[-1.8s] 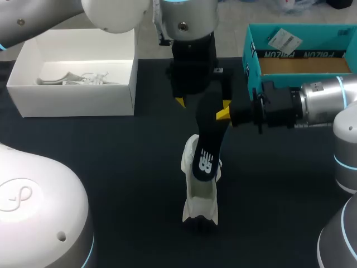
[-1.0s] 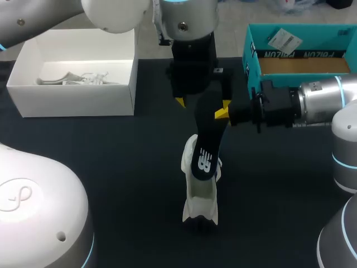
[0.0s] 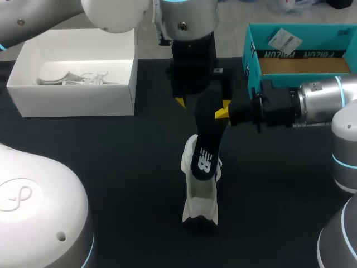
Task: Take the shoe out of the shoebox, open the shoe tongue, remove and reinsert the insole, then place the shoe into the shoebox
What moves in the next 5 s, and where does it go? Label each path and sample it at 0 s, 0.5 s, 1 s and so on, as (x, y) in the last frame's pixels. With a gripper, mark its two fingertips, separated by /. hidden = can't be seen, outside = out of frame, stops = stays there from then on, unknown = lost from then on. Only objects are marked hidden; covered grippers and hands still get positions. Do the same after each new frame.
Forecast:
black insole with white logo: (209, 135) (209, 135) (212, 129) (217, 126) (218, 121) (214, 121) (207, 126) (205, 127) (204, 126) stops
robot's left gripper: (223, 106)/(188, 104) (223, 106)/(188, 104) (225, 97)/(191, 103) (204, 89)/(175, 104) (191, 91)/(172, 116) (186, 90)/(176, 116) (197, 93)/(192, 117) (195, 104)/(195, 116) (203, 111)/(203, 116) (204, 113)/(204, 115) (199, 115)/(199, 117)
robot's right gripper: (215, 117)/(216, 118) (215, 117)/(216, 118) (220, 110)/(220, 112) (225, 108)/(226, 109) (227, 103)/(227, 104) (223, 105)/(223, 106) (216, 107)/(216, 109) (213, 110)/(213, 112) (211, 110)/(212, 112) (215, 106)/(215, 113) (243, 101)/(247, 123)

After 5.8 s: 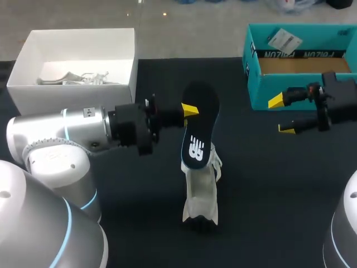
black insole with white logo: (199, 125) (198, 127) (197, 128) (197, 128) (198, 131) (203, 142) (201, 148) (199, 154) (182, 173) (178, 179) (178, 192)
robot's left gripper: (197, 111)/(197, 113) (197, 115)/(197, 117) (194, 115)/(194, 117) (194, 115)/(194, 117) (195, 115)/(195, 117) (201, 128)/(201, 131) (200, 131)/(200, 134) (201, 144)/(201, 147) (188, 166)/(188, 169) (185, 172)/(186, 175) (179, 191)/(179, 194)
robot's right gripper: (269, 107)/(278, 127) (307, 116)/(320, 131) (331, 122)/(346, 140) (329, 135)/(346, 152) stops

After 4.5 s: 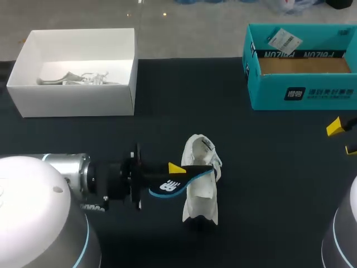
black insole with white logo: (178, 179) (178, 192) (183, 196) (190, 194) (198, 192) (200, 187) (203, 184) (202, 184) stops
robot's left gripper: (185, 172)/(186, 175) (179, 191)/(179, 194) (183, 188)/(183, 190) (195, 179)/(194, 182) (199, 186)/(199, 188) (198, 186)/(198, 188) (201, 184)/(201, 187) (201, 182)/(202, 184) (197, 185)/(197, 187) (194, 181)/(194, 183) (201, 172)/(201, 189)

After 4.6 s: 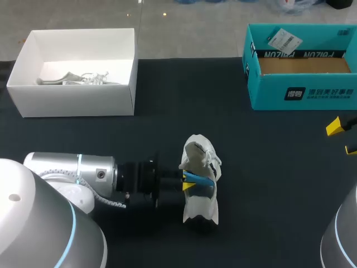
black insole with white logo: (199, 184) (200, 184) (200, 182) (200, 178) stops
robot's left gripper: (195, 179)/(195, 183) (201, 176)/(201, 190) (196, 184)/(196, 186) (197, 179)/(197, 181) (201, 177)/(201, 189) (196, 186)/(196, 189) (200, 179)/(200, 182) (198, 184)/(198, 188) (199, 179)/(199, 182) (203, 175)/(202, 190) (201, 187)/(201, 189)

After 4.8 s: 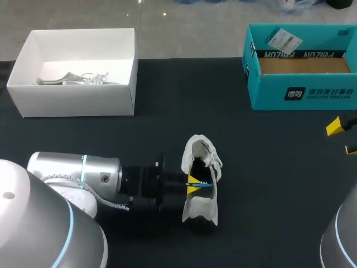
robot's left gripper: (200, 184)/(200, 187) (203, 184)/(203, 187) (201, 175)/(201, 188) (199, 186)/(199, 187) (204, 185)/(204, 189) (199, 187)/(199, 193) (196, 184)/(196, 185) (193, 179)/(193, 180) (189, 179)/(189, 179) (189, 176)/(188, 176) (194, 178)/(193, 178)

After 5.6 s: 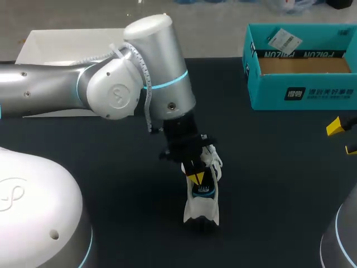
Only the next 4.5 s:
robot's left gripper: (199, 182)/(199, 182) (200, 184)/(200, 184) (204, 194)/(204, 194) (197, 193)/(196, 193) (202, 204)/(201, 205) (206, 200)/(205, 200) (200, 202)/(199, 202) (206, 198)/(205, 198) (202, 211)/(202, 211) (202, 201)/(202, 201)

